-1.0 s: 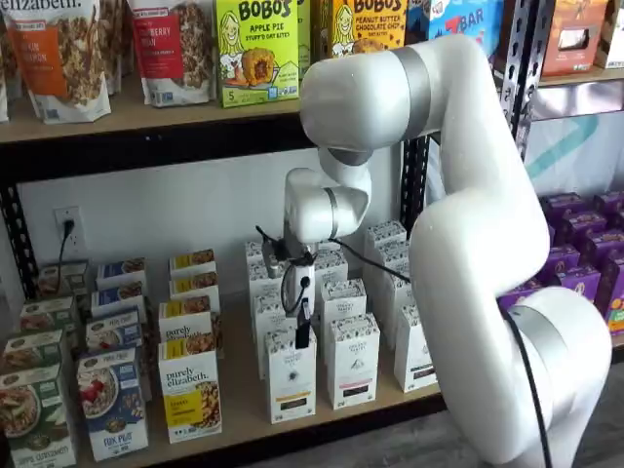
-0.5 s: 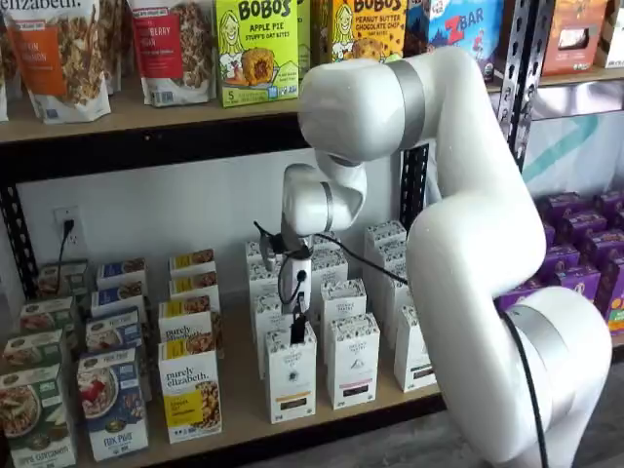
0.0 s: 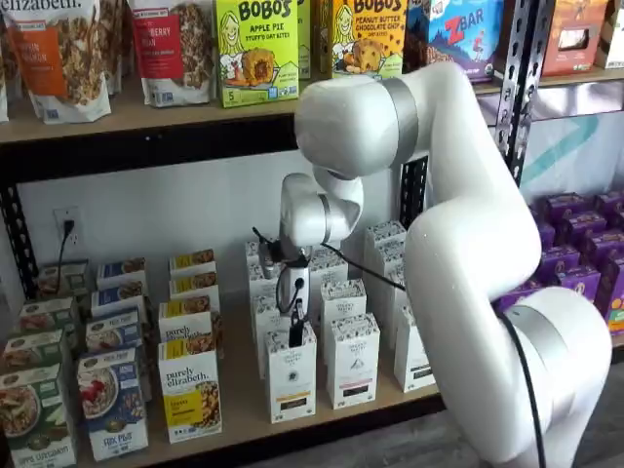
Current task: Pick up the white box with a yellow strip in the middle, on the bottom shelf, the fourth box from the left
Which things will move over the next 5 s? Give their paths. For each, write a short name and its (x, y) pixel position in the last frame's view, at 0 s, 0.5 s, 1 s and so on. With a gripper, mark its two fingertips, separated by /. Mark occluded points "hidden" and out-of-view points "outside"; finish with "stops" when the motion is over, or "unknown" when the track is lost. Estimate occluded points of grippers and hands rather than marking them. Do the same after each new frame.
white box with yellow strip: (291, 374) (291, 374) (291, 374) (291, 374) (291, 374) (291, 374) (291, 374) (291, 373) (292, 374) (297, 380) (304, 388)
gripper: (294, 341)/(286, 315) (296, 347)/(287, 320) (295, 352)/(287, 326) (296, 358)/(288, 331) (296, 361)/(287, 334) (294, 361)/(287, 338) (294, 360)/(287, 338) (293, 358)/(288, 342) (294, 357)/(289, 341) (295, 362)/(290, 346) (299, 369)/(294, 352)

